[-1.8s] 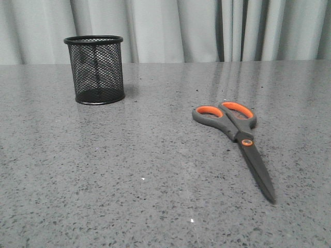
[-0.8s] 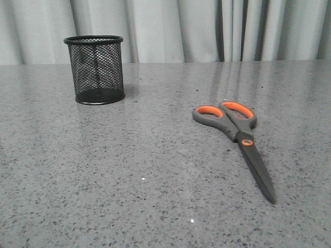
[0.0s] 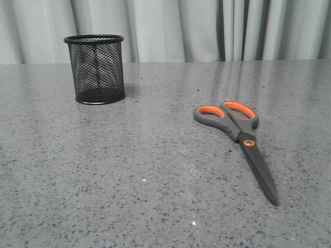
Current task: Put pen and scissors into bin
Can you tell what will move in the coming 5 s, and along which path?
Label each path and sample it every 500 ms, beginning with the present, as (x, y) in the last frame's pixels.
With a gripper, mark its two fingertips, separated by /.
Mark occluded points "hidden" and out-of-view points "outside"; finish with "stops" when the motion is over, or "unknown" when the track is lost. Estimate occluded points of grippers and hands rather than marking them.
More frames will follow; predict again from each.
pink pen: hidden hidden hidden hidden (18, 32) (72, 8) (104, 32) (100, 50) (98, 60) stops
robot's left gripper: outside outside outside/(7, 104) outside/(21, 141) (49, 78)/(55, 77) outside (136, 38)/(141, 37) outside outside stops
robot's right gripper: outside outside outside outside outside outside outside outside outside (226, 94)/(260, 89) (211, 132)/(246, 129)

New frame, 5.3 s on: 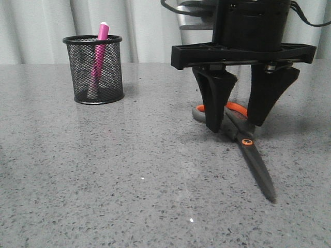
grey and orange scissors: (239, 137) (239, 137) (239, 137) (239, 137) (220, 101) hidden (90, 25) (87, 36) (77, 42) stops
robot's right gripper: (211, 136)/(246, 132) (212, 127)/(248, 125) (215, 125)/(252, 122) (220, 144)/(254, 141) (203, 91)/(217, 90) outside (84, 10)/(96, 11) (82, 18)/(105, 19) outside outside outside

